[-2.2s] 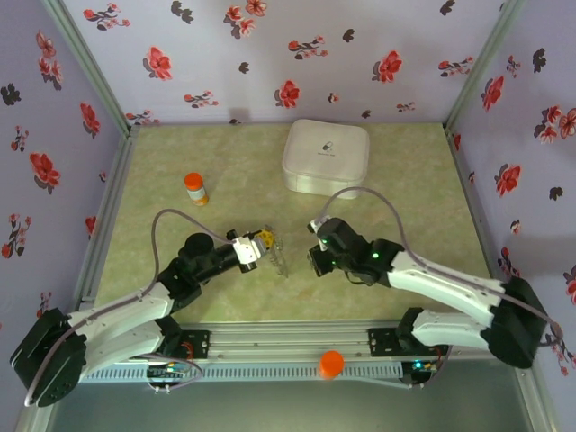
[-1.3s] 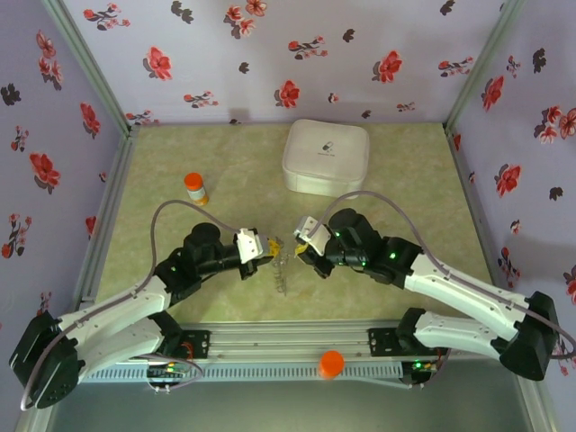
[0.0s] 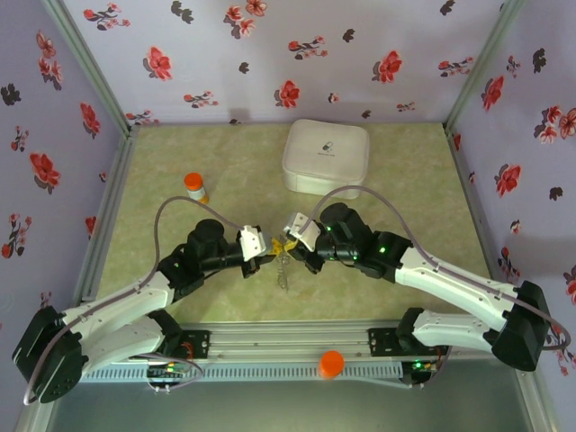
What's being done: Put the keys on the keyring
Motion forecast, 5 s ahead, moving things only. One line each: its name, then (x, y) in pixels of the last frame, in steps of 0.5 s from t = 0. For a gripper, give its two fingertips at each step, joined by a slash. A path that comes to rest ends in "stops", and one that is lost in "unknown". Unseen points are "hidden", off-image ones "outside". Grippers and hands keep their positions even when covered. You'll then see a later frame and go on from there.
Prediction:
key with green tag: (286, 249) (287, 245) (288, 243) (288, 244) (291, 249) (294, 257) stops
robot's left gripper: (282, 248)/(282, 248) (282, 244)/(282, 245) (281, 241)/(281, 241) (281, 238)/(281, 239) (285, 245)/(285, 245) (289, 251)/(289, 252) stops
robot's right gripper: (287, 246)/(287, 246) (289, 241)/(289, 240) (288, 239)/(289, 238) (288, 238)/(288, 237) (301, 238)/(311, 228) (295, 253)/(299, 240) (292, 255)/(293, 249) (292, 257)/(292, 256) (289, 256)/(289, 255) (297, 261)/(300, 248) (295, 258)/(298, 247)

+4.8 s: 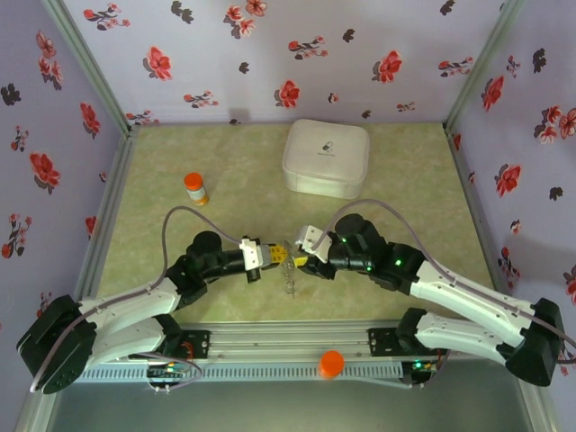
robot's right gripper: (296, 259)/(300, 247) (294, 258)/(297, 249) (296, 255)/(296, 254) (295, 257)/(297, 251) (294, 260)/(296, 252) (294, 260)/(295, 253) (293, 264)/(294, 256) (291, 262)/(291, 261) (292, 259)/(292, 258) (299, 262)/(301, 250) (297, 260)/(298, 253)

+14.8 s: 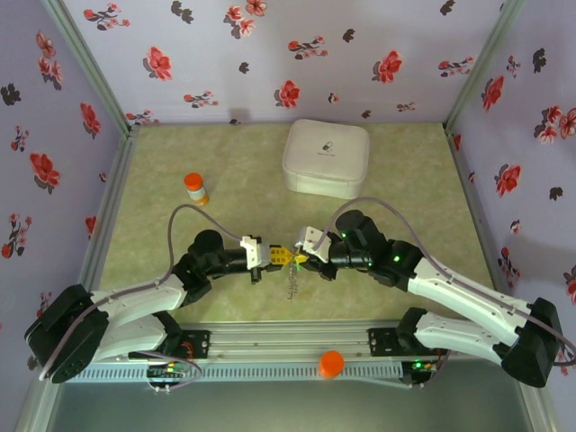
metal keyring plate with small rings: (293, 274) (294, 274) (294, 273) (288, 274) (292, 267) (289, 270) (287, 270) (293, 272) (294, 270) (273, 264) (258, 268)
key with green tag: (297, 266) (299, 266) (298, 266) (293, 268) (299, 265) (297, 260) (297, 259) (298, 258) (299, 255) (278, 250) hidden
robot's left gripper: (293, 257)/(293, 258) (290, 256)/(291, 262) (290, 258)/(290, 258) (290, 259)/(290, 259) (292, 254)/(292, 255) (293, 253)/(293, 254) (293, 253)/(293, 254) (292, 257)/(292, 258) (291, 249)/(293, 262) (225, 207)/(256, 235) (191, 201)/(228, 216)
robot's right gripper: (297, 257)/(298, 254) (298, 257)/(298, 256) (294, 258)/(294, 257) (303, 261)/(305, 253) (299, 264)/(302, 255) (295, 260)/(297, 254) (295, 258)/(295, 257) (298, 256)/(298, 255) (299, 251)/(300, 250) (275, 242)/(275, 241) (271, 247)/(272, 246)

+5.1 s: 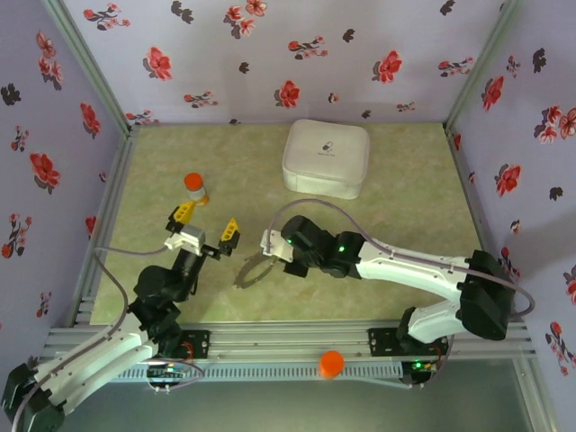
metal keyring plate with small rings: (256, 269) (274, 279) (282, 283) (283, 283) (284, 283) (284, 283) (284, 283) (286, 281) (284, 277) (281, 272) (278, 272)
key with green tag: hidden hidden hidden (327, 283) (327, 283) (327, 283) (327, 283) (327, 283) (323, 277) (319, 270) (318, 269)
robot's left gripper: (197, 202)/(233, 217) (205, 209)/(238, 219) (206, 210)/(239, 217) (229, 215)/(260, 224) (244, 228)/(272, 236) (242, 258)/(266, 256) (242, 276)/(255, 274) (251, 283)/(255, 282) (255, 278)/(256, 278) (254, 279)/(255, 279) (242, 285)/(248, 284)
robot's right gripper: (282, 253)/(282, 252) (319, 276)/(320, 274) (322, 287)/(323, 276) (311, 254)/(324, 239) (321, 255)/(335, 252) (312, 262)/(324, 258) (302, 254)/(310, 251) (304, 252)/(312, 249) (306, 252)/(315, 249) (312, 251)/(321, 249) (313, 251)/(323, 249)

